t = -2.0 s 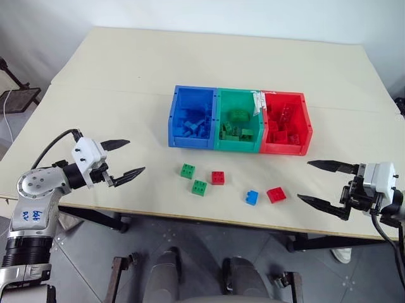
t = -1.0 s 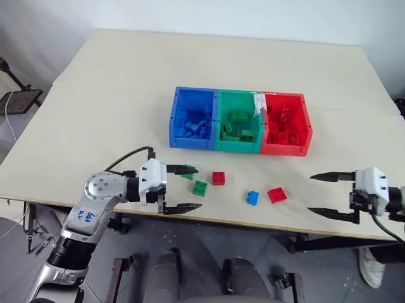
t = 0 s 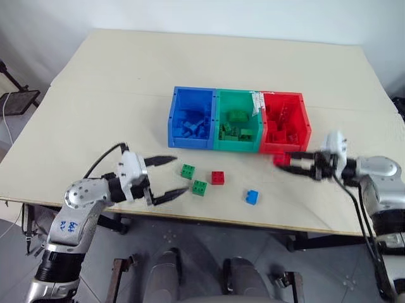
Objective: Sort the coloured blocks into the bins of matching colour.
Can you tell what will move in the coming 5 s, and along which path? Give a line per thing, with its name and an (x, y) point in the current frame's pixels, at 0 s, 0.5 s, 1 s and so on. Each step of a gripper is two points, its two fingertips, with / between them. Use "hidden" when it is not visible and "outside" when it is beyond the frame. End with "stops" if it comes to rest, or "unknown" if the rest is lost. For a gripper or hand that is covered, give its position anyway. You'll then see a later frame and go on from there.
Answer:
red block: (282, 159) (283, 112) (285, 121) (282, 121) (279, 120) (275, 119) (273, 118) stops
blue block: (252, 197) (255, 199) (258, 201) (256, 200) (254, 199) (237, 172) (209, 129) (192, 115) (189, 128) stops
left gripper: (178, 158)/(189, 188) (175, 143)/(189, 172) (180, 157)/(188, 188) (178, 164)/(185, 195) (175, 171)/(182, 202) (165, 169)/(175, 198) (147, 162)/(163, 187) (146, 159)/(163, 183) (159, 155)/(171, 181) (190, 157)/(196, 186) (163, 163)/(173, 189)
right gripper: (285, 153)/(277, 165) (292, 108)/(279, 123) (307, 138)/(293, 165) (284, 162)/(275, 188) (261, 185)/(256, 211) (238, 164)/(231, 185) (213, 123)/(203, 137) (217, 116)/(206, 131) (265, 147)/(252, 174) (318, 168)/(304, 196) (230, 157)/(227, 184)

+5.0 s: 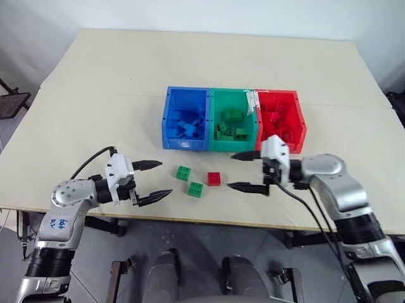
red studded block: (214, 179) (234, 156) (258, 129) (283, 101) (282, 110) (284, 117) (285, 119) (288, 119) (288, 119) stops
green studded block: (196, 189) (195, 190) (194, 190) (193, 190) (193, 190) (194, 190) (195, 190) (197, 189) (200, 182) (217, 149) (233, 116)
left gripper: (163, 163)/(173, 189) (167, 161)/(178, 189) (177, 156)/(188, 184) (187, 150)/(199, 179) (166, 162)/(177, 190) (143, 170)/(152, 196) (160, 169)/(166, 199) (200, 177)/(196, 205) (204, 174)/(201, 192) (218, 142)/(221, 158) (232, 109)/(240, 124)
right gripper: (230, 157)/(227, 184) (241, 139)/(234, 160) (265, 116)/(255, 132) (289, 94)/(275, 103) (289, 134)/(279, 157) (290, 174)/(285, 207) (290, 182)/(287, 216) (282, 183)/(278, 219) (286, 183)/(278, 217) (306, 172)/(291, 201) (326, 160)/(303, 185)

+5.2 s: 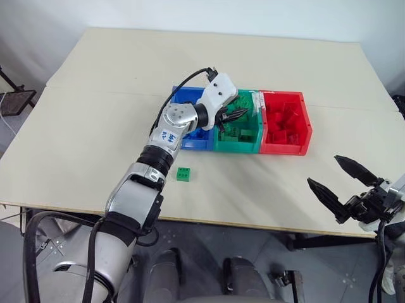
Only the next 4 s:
green studded block: (240, 103) (239, 115) (238, 126) stops
green studded block: (183, 174) (183, 174) (182, 174) (182, 174) (180, 174) (194, 161) (221, 131) (239, 116) (231, 129)
left gripper: (237, 97)/(248, 110) (201, 119)/(209, 139) (150, 146)/(159, 173) (142, 162)/(151, 189) (172, 162)/(176, 188) (196, 152)/(199, 172) (220, 124)/(228, 139) (233, 95)/(246, 115) (211, 98)/(224, 127)
right gripper: (334, 156)/(308, 178) (309, 160)/(290, 188) (282, 166)/(274, 199) (281, 169)/(276, 202) (286, 176)/(279, 209) (294, 177)/(282, 208) (311, 167)/(291, 193) (330, 157)/(302, 178) (323, 152)/(297, 175)

